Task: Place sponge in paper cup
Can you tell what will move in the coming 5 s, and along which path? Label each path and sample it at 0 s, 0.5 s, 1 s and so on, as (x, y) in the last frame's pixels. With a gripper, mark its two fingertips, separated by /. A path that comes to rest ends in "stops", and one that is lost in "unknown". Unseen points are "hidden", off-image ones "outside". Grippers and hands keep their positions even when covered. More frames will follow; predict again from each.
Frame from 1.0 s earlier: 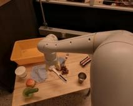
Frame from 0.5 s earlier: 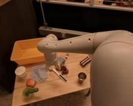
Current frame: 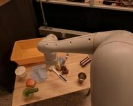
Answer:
blue sponge: (60, 62) (60, 62) (60, 62) (60, 62) (60, 62) (60, 62) (60, 62) (59, 62) (58, 61) (53, 62) (44, 66)
robot's right gripper: (47, 70)/(59, 69) (47, 70)/(59, 69) (47, 69)/(59, 68) (47, 61)/(59, 61) (53, 57)/(64, 59) (54, 59)/(64, 61) (55, 60)/(64, 63) (56, 61)/(61, 63) (57, 62)/(58, 62) (55, 62)/(56, 62) (46, 66)/(47, 66)

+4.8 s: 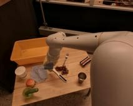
blue sponge: (49, 64) (37, 68) (29, 69) (25, 69) (23, 69) (20, 69) (20, 69) (20, 69) (20, 68) (20, 69) (21, 68)
robot's right gripper: (51, 64)/(52, 64) (38, 68)/(39, 68) (31, 68)/(32, 68) (28, 69)/(29, 69) (25, 70)/(26, 69) (22, 69)/(23, 68) (21, 69)/(22, 68) (21, 68)/(22, 68) (21, 67)/(22, 67) (19, 69)/(23, 66) (16, 71)/(26, 64)

